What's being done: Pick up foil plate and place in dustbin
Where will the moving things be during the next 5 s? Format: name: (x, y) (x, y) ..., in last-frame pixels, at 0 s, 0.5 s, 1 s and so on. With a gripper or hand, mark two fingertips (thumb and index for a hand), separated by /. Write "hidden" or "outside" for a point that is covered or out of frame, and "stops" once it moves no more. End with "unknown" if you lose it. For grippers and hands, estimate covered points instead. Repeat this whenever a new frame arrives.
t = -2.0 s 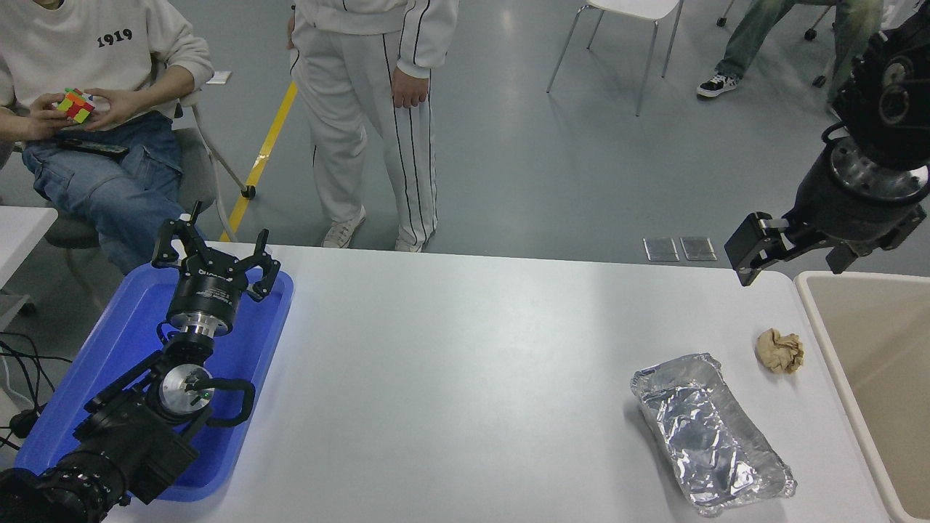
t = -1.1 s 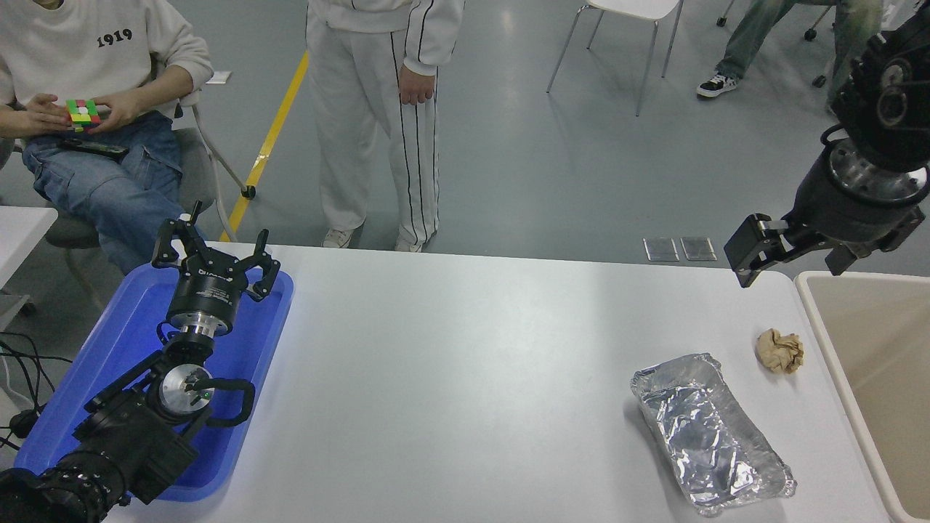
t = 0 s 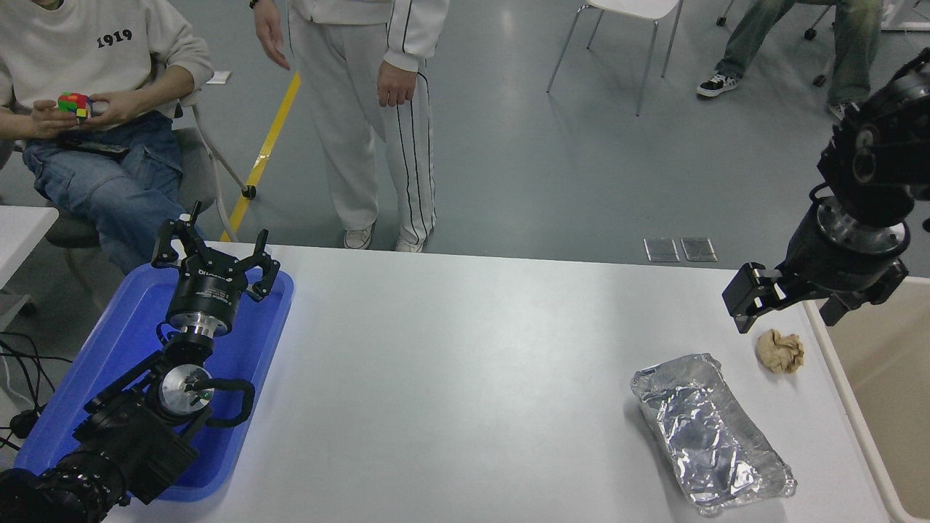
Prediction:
aluminium foil plate: (711, 431) (711, 431) (711, 431) (711, 431) (711, 431) (706, 426) (715, 407) (742, 387) (755, 304) (758, 236) (818, 244)
seated person's left hand (as seen in image): (55, 103)/(74, 115) (55, 99)/(67, 110) (58, 89)/(71, 96) (61, 99)/(77, 112) (60, 103)/(73, 113) (51, 96)/(63, 112) (64, 100)/(80, 113) (63, 104)/(77, 123) (67, 103)/(80, 130) (63, 96)/(68, 110) (64, 106)/(75, 123)
standing person's right hand (as seen in image): (379, 96)/(385, 105) (285, 76)/(290, 87) (283, 77)/(292, 89) (244, 67)/(253, 80) outside outside outside outside outside outside outside
robot's right gripper: (727, 346)/(805, 339) (733, 371)/(792, 355) (719, 426)/(770, 405) (719, 452)/(770, 435) (727, 458)/(736, 457) (732, 467)/(732, 467) (748, 444)/(748, 444) (781, 420)/(781, 420) (805, 339)/(805, 339) (803, 267)/(803, 267) (845, 271)/(845, 271)

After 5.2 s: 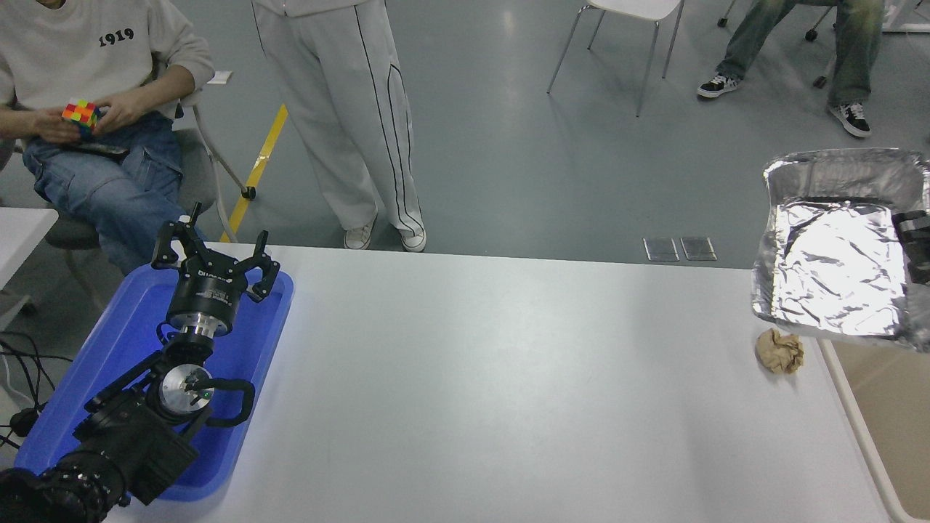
aluminium foil plate: (847, 250) (929, 297) hidden hidden (929, 346) (929, 353) (929, 375) (881, 429) hidden hidden hidden
seated person's left hand (as seen in image): (64, 110)/(78, 129) (67, 96)/(74, 108) (64, 98)/(71, 108) (67, 112)/(78, 128) (77, 105)/(73, 125) (70, 104)/(75, 120) (72, 110)/(80, 128) (69, 100)/(75, 113) (67, 97)/(73, 116) (67, 106)/(78, 123) (66, 111)/(77, 129)
robot's right gripper: (910, 289)/(910, 289) outside outside outside outside outside outside outside outside outside (904, 405)/outside

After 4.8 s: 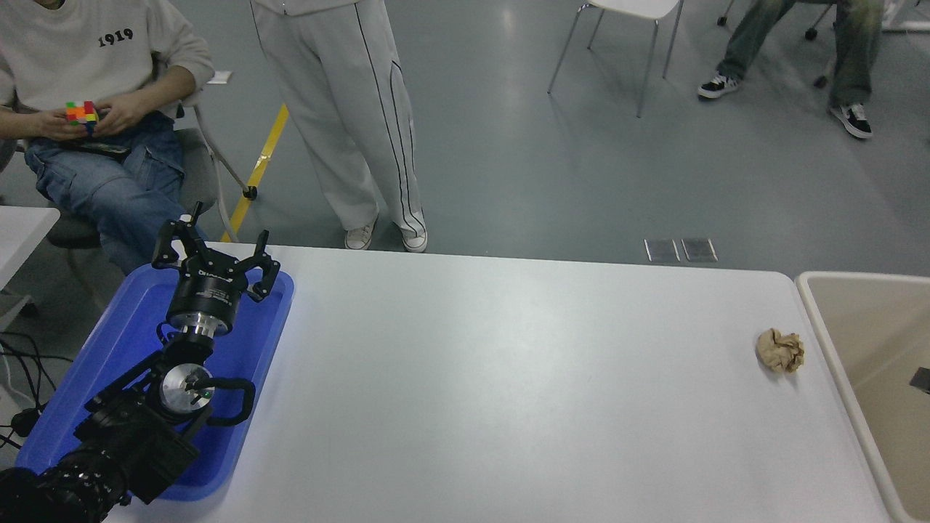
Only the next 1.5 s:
robot's right gripper: (919, 405)/outside (885, 400)/outside (855, 346)/outside (777, 270)/(864, 264)

